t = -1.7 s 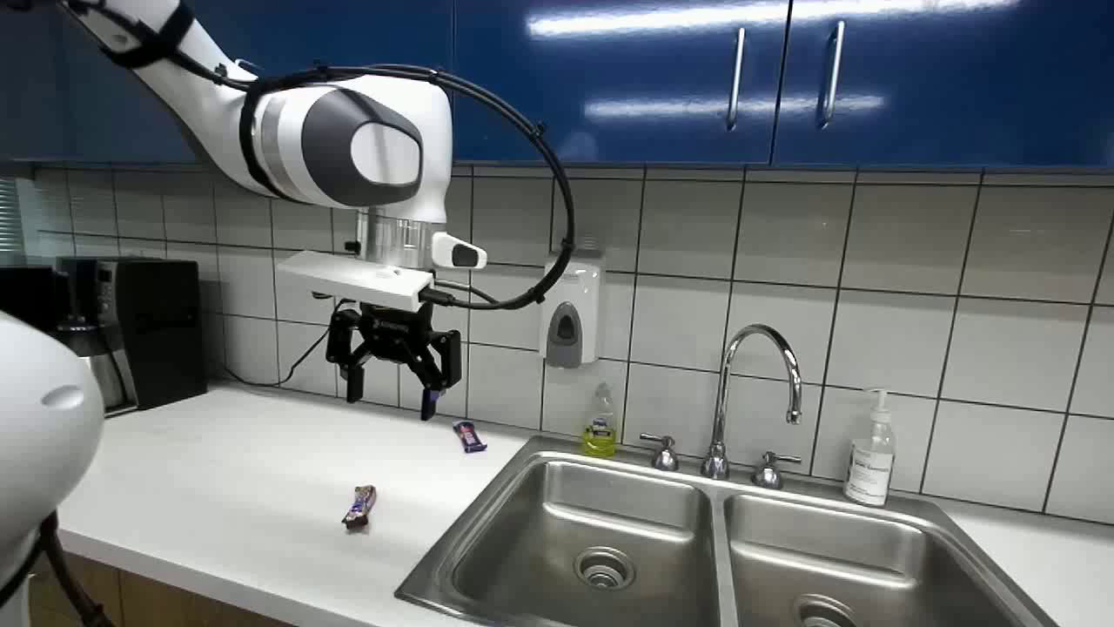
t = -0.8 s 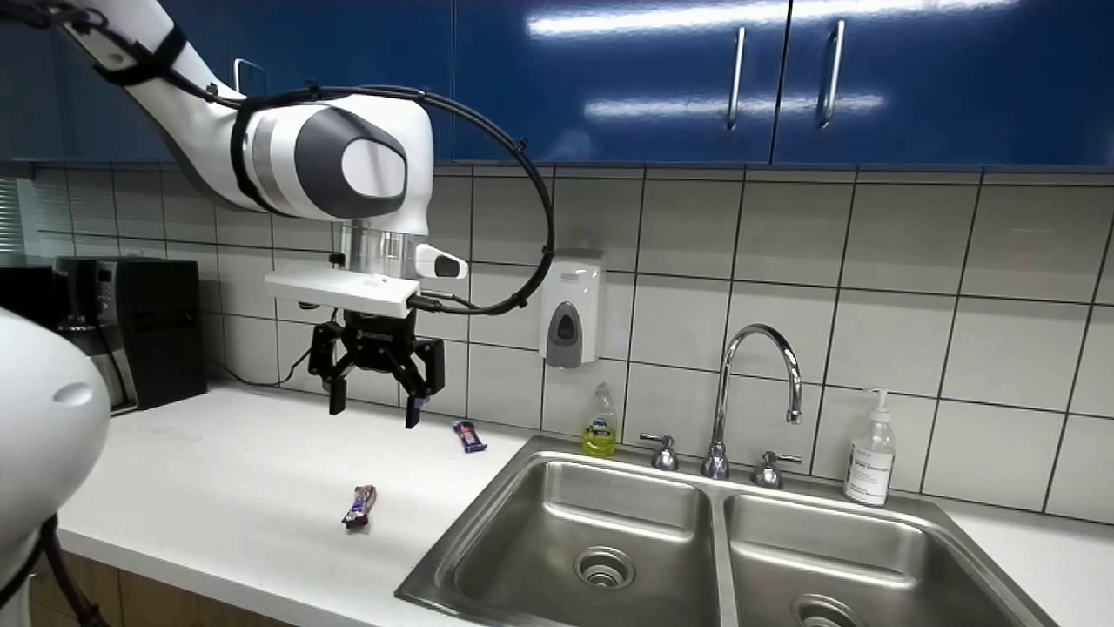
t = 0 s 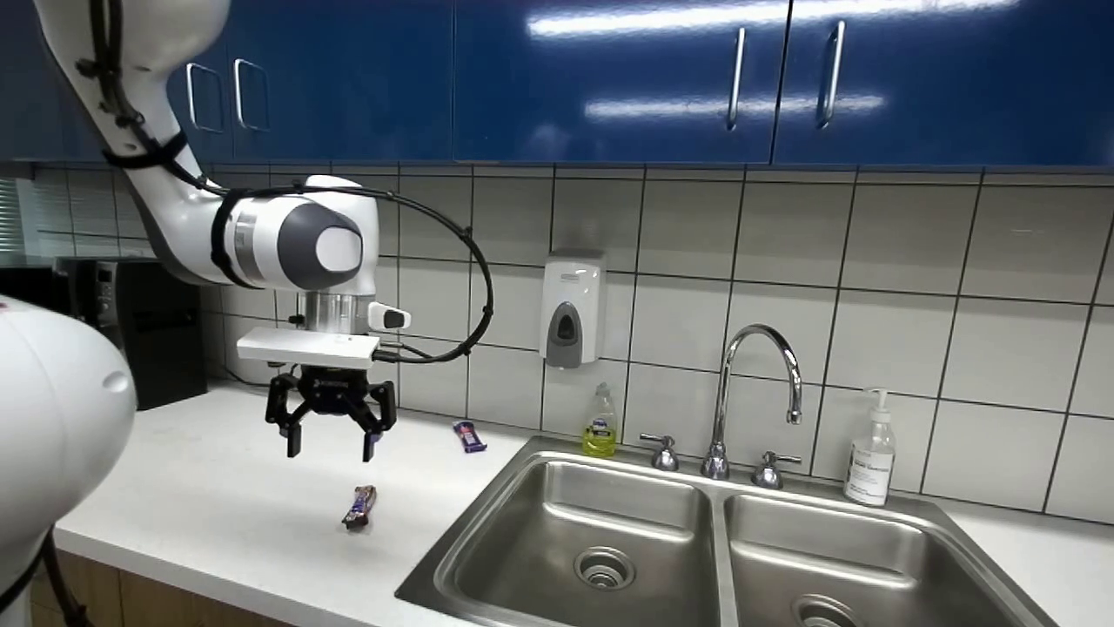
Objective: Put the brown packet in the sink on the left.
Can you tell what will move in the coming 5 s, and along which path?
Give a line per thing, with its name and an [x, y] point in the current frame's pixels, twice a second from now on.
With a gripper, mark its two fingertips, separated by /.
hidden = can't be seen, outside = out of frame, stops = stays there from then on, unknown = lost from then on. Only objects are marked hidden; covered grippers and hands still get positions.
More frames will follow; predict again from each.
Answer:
brown candy bar packet: [359, 507] [359, 507] [359, 507] [359, 507] [359, 507] [363, 506] [373, 499] [378, 476] [402, 464] [463, 470] [522, 486]
gripper: [366, 458]/[297, 456] [373, 473]/[311, 473] [384, 488]/[327, 487] [389, 499]/[333, 500] [392, 506]/[338, 508] [383, 512]/[358, 514] [381, 508]/[373, 508] [382, 480]/[374, 481] [408, 468]/[400, 467] [474, 476]/[467, 473] [534, 491]/[527, 488]

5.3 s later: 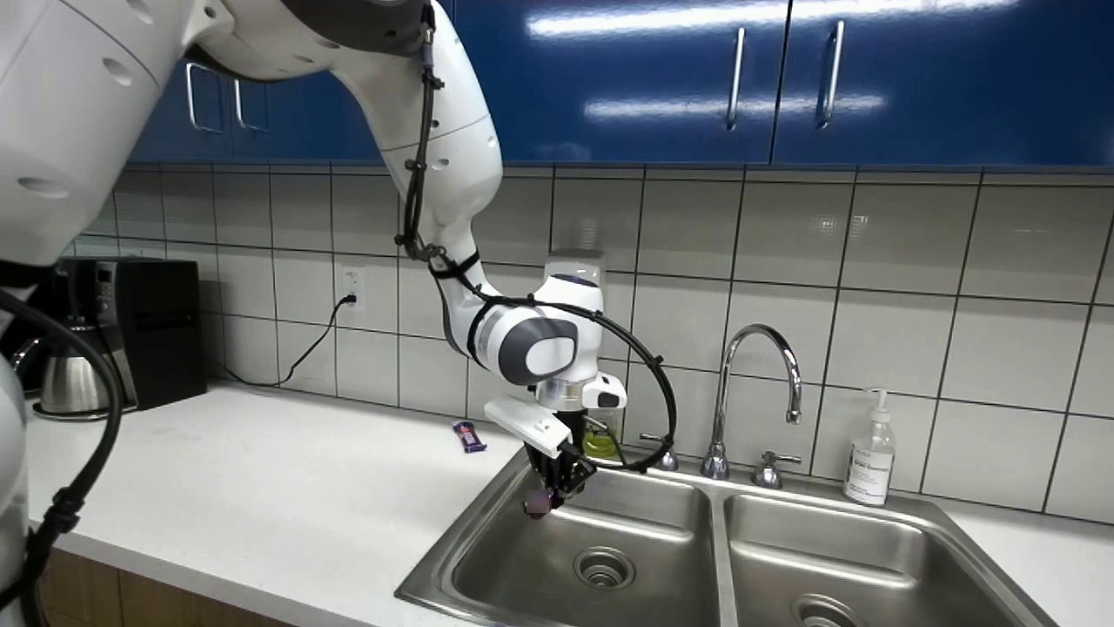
brown candy bar packet: [548, 498] [575, 535] [590, 564] [592, 576] [594, 588] [596, 598] stops
gripper: [556, 505]/[549, 501] [584, 542]/[578, 538] [600, 572]/[594, 567] [601, 596]/[595, 591] [600, 605]/[594, 600] [602, 610]/[592, 601] [616, 612]/[583, 585] [624, 591]/[584, 562] [615, 555]/[571, 534] [585, 540]/[536, 524] [544, 527]/[490, 514]

